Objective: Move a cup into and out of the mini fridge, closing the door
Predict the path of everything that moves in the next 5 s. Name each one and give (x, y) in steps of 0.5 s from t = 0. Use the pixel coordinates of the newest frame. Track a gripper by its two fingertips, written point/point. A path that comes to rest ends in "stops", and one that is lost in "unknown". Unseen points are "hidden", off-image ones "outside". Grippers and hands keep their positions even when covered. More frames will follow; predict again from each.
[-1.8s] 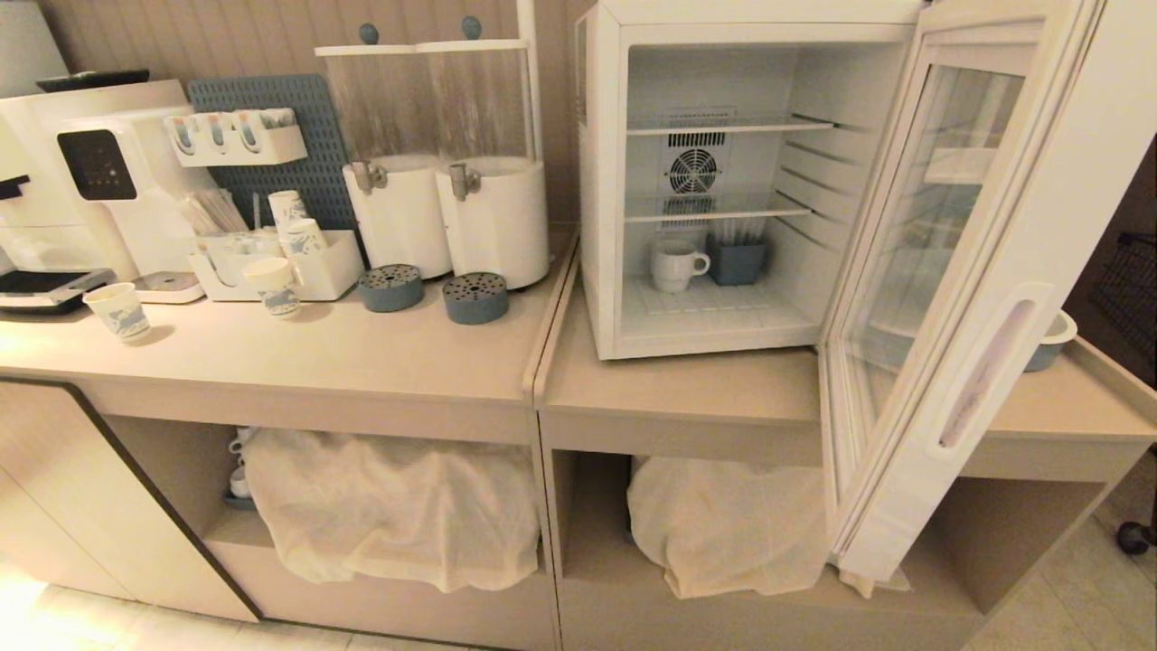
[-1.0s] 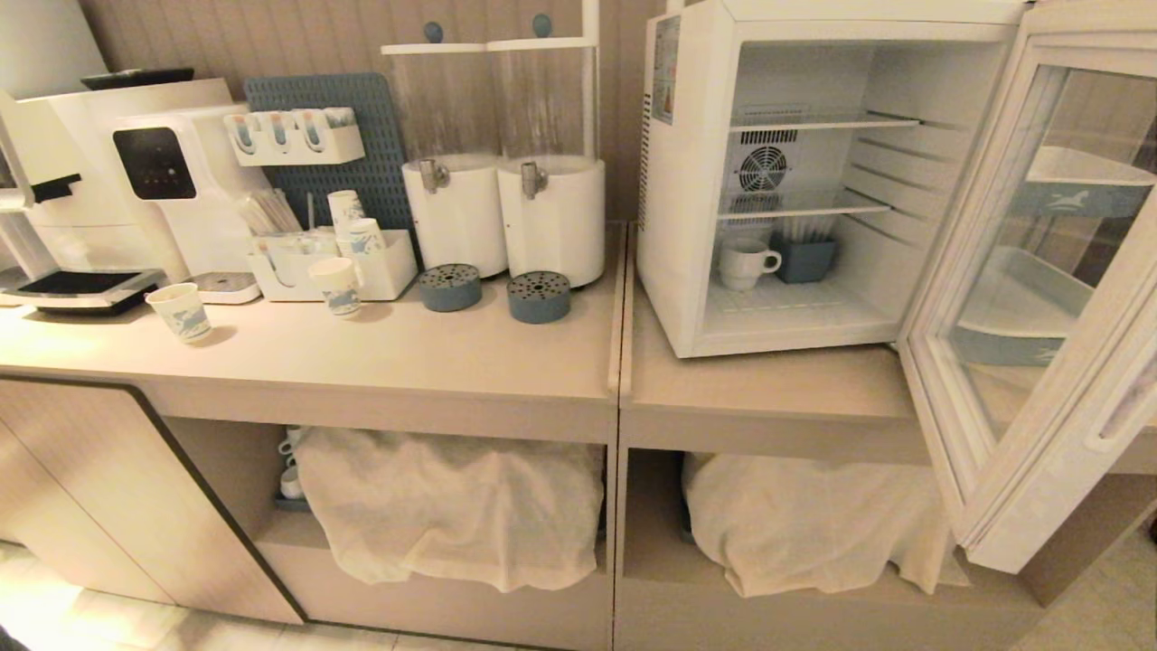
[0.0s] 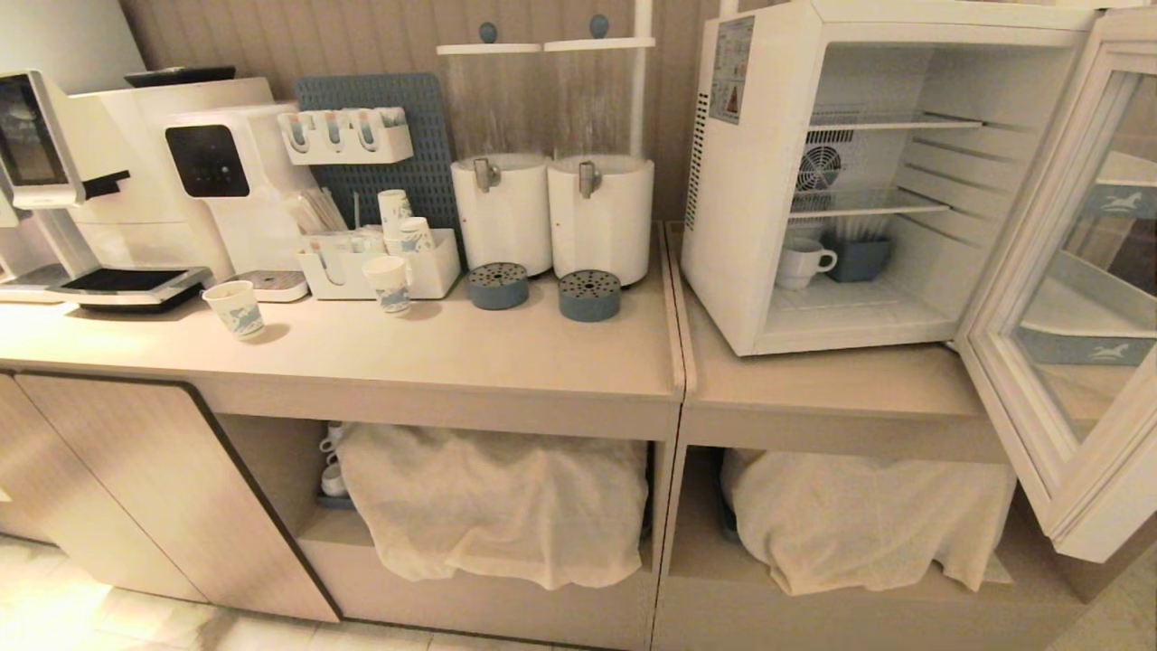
white ceramic cup: (803, 262) (803, 262) (804, 263) (811, 270) (827, 282) (869, 311) (871, 313) (909, 311) (922, 311) (939, 321) (964, 337)

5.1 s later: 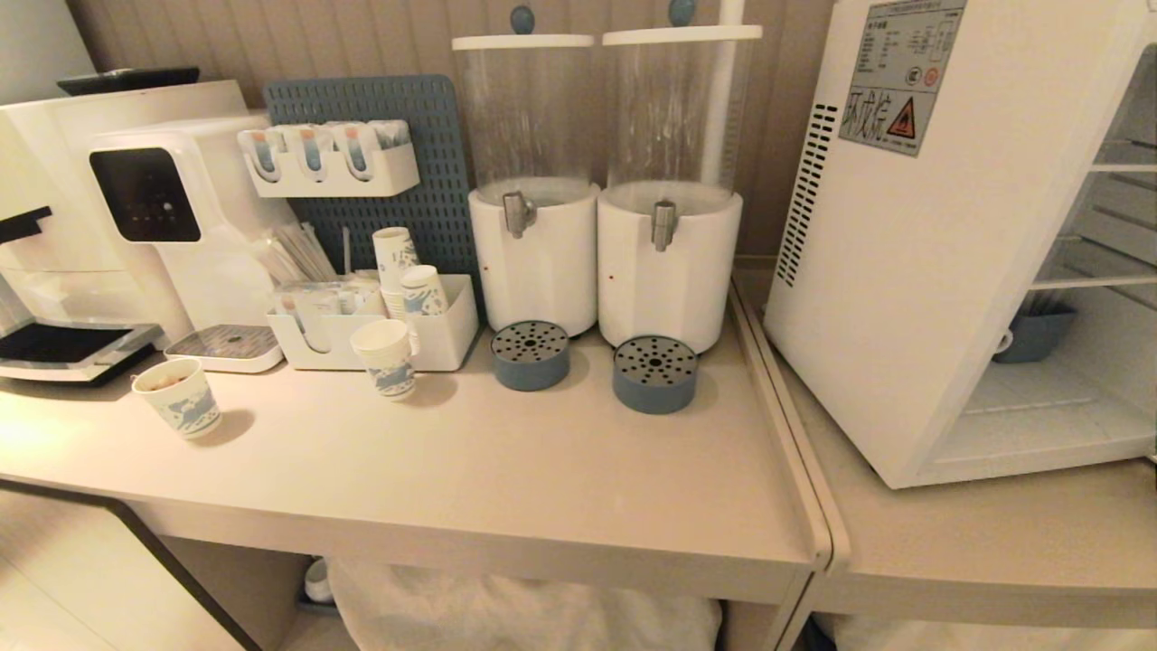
robot's right gripper: outside outside outside outside (1063, 343)/(1066, 343) (1019, 382)/(1021, 382) (976, 402)/(1003, 400) (947, 405)/(1009, 403) (935, 393)/(1007, 391) (920, 371)/(994, 370) (911, 360)/(985, 359)

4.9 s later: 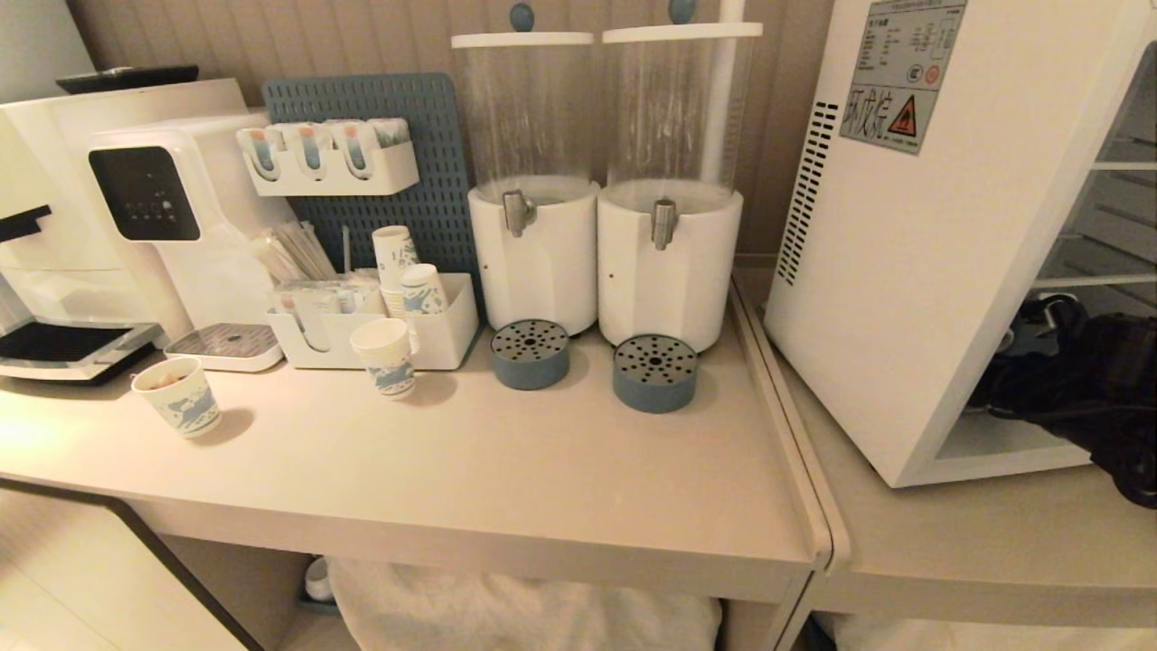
white ceramic cup: (971, 342) (971, 342) hidden hidden (982, 353) (992, 356) (1005, 361) (1021, 366) (1073, 382) (1122, 432) (1150, 485)
robot's right gripper: (911, 360)/(986, 360) (905, 354)/(979, 353) (895, 350)/(968, 349) (904, 358)/(948, 356) (907, 370)/(951, 369) (920, 387)/(966, 385) (926, 382)/(973, 380) (944, 389)/(995, 386) (990, 408)/(1047, 404) (1078, 436)/(1144, 425) outside

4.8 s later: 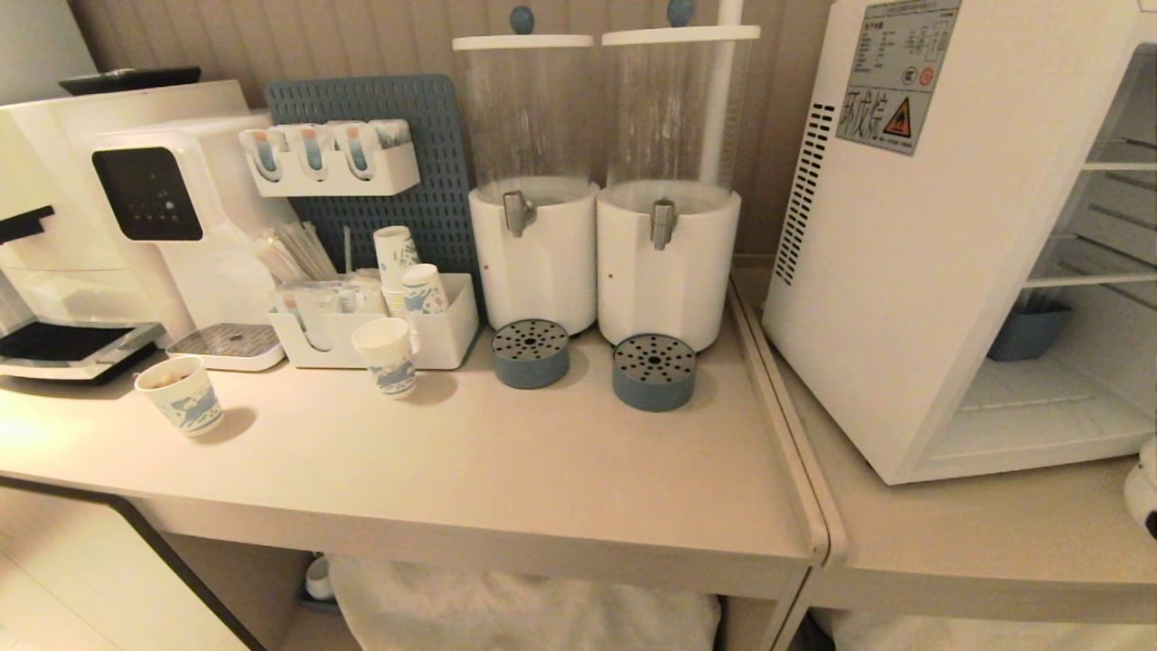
robot's right gripper: (1146, 516)/outside outside outside outside outside stops

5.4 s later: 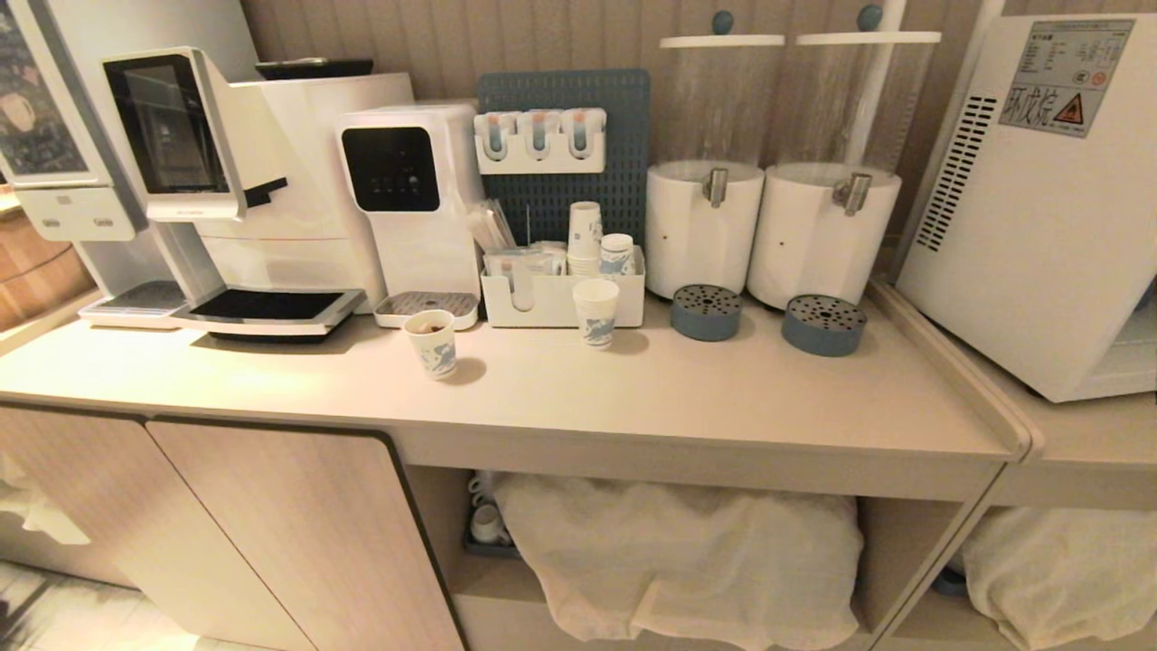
white ceramic cup: hidden hidden hidden hidden (1110, 356) (1025, 350) (897, 349) (831, 357) (817, 363) stops
robot's right gripper: outside outside outside outside (1105, 399)/outside (966, 389)/(1001, 368) (856, 381)/(886, 361) (795, 385)/(824, 371) (784, 395)/(813, 382) stops

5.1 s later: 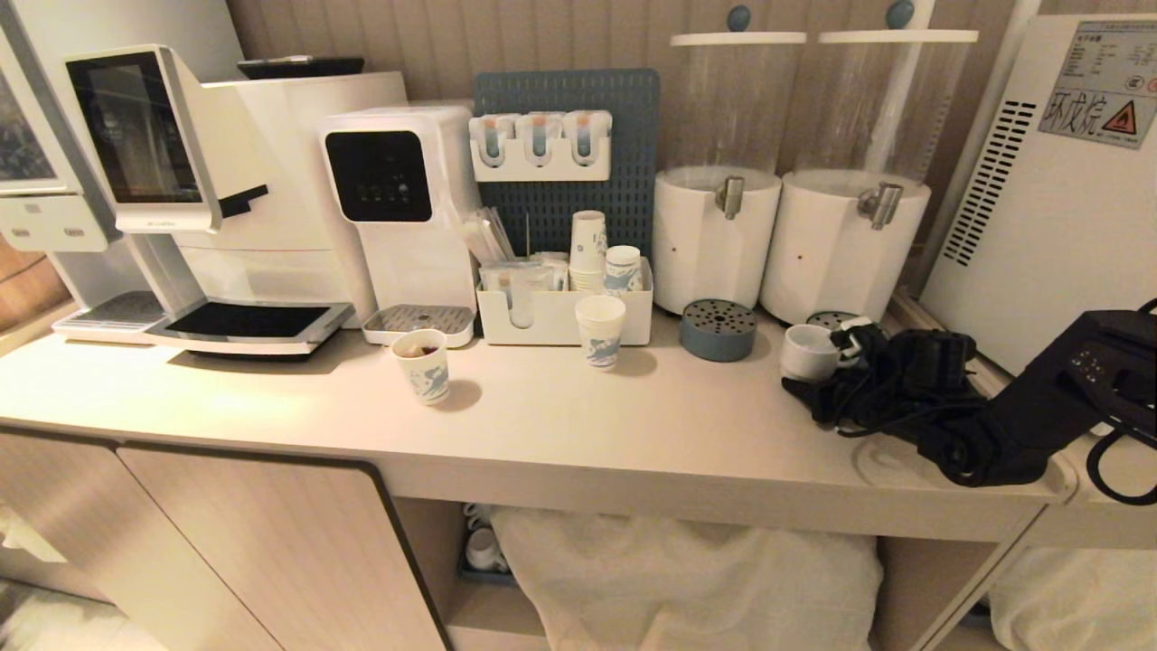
robot's right gripper: (781, 400)/(813, 389) (779, 405)/(816, 391) (779, 411)/(819, 396) (785, 418)/(829, 401) (825, 414)/(882, 392) (970, 399)/(1020, 380) outside outside outside outside outside

